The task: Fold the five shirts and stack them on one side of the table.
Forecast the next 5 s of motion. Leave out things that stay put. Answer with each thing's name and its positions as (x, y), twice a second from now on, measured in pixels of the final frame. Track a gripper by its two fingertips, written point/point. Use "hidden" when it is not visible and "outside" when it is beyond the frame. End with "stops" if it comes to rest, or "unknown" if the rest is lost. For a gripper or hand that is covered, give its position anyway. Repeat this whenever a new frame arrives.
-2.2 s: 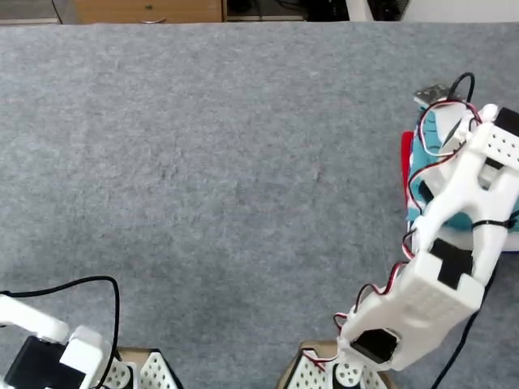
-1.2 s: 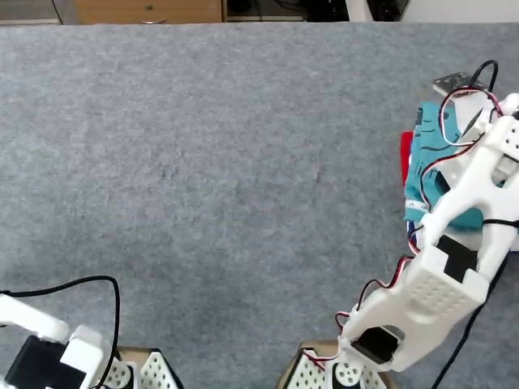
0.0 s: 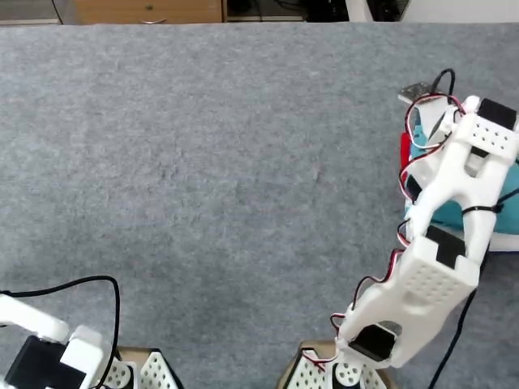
right gripper: (414, 211)/(422, 214) (421, 209)/(429, 212) (428, 208)/(436, 211) (422, 211)/(430, 214) (425, 194)/(432, 198) (451, 165)/(459, 168) (468, 155)/(475, 158) (458, 138)/(466, 142) (471, 141)/(479, 145) (508, 168)/(515, 173) outside

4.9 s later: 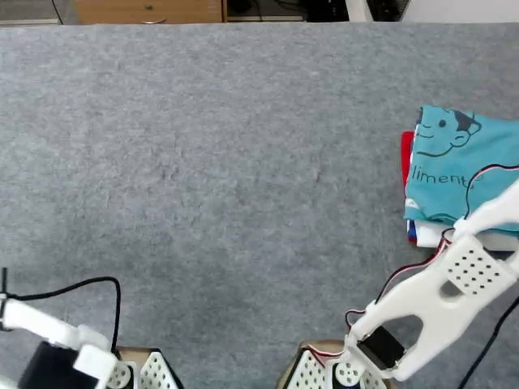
left gripper: outside outside outside (42, 271)/(49, 267) (80, 291)/(88, 289) (91, 299)/(99, 297) (102, 308)/(109, 305) (107, 309)/(114, 306) stops
right gripper: outside (508, 140)/(516, 144) (482, 148)/(489, 152) (405, 229)/(412, 231) (381, 271)/(389, 274) (365, 279)/(373, 281) (349, 287)/(357, 288) (335, 295)/(343, 295) stops

